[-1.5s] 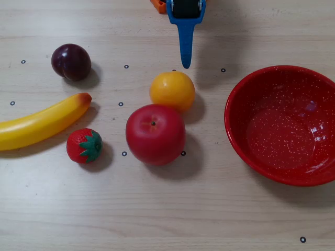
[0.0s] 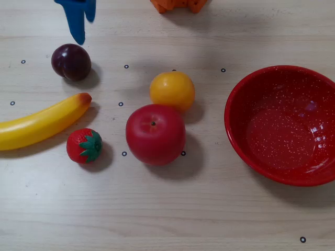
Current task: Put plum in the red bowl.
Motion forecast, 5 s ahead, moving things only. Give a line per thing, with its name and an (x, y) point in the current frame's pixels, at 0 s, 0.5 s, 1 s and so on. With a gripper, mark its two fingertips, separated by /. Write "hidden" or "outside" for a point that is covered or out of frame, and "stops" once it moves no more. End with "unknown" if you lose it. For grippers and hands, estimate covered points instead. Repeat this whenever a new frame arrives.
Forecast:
dark purple plum: (71, 62) (71, 62) (71, 62) (71, 62) (71, 62) (71, 62) (71, 62) (71, 62) (71, 62) (72, 62) (69, 55)
blue robot gripper: (81, 43)/(91, 21) (45, 53)/(73, 10) (54, 73)/(82, 20) (55, 86)/(82, 33) (60, 96)/(85, 42) (58, 100)/(83, 46) (60, 100)/(83, 48) (64, 98)/(84, 49) (67, 95)/(82, 50) (69, 88)/(80, 49) (65, 81)/(77, 42)

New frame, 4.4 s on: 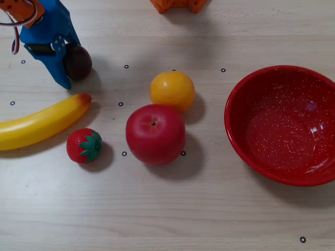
dark purple plum: (72, 62) (71, 58) (72, 43) (107, 38) (213, 6) (271, 34) (282, 78) (293, 123) (293, 131) (291, 130) (291, 130)
blue robot gripper: (69, 88)/(80, 49) (67, 85)/(78, 45) (67, 71)/(78, 34) (104, 70)/(109, 46) (218, 37)/(210, 19) (294, 56)/(250, 43) (313, 87)/(261, 74) (331, 117)/(272, 104) (278, 100)/(240, 91) (206, 71)/(198, 68) (188, 74)/(186, 71)

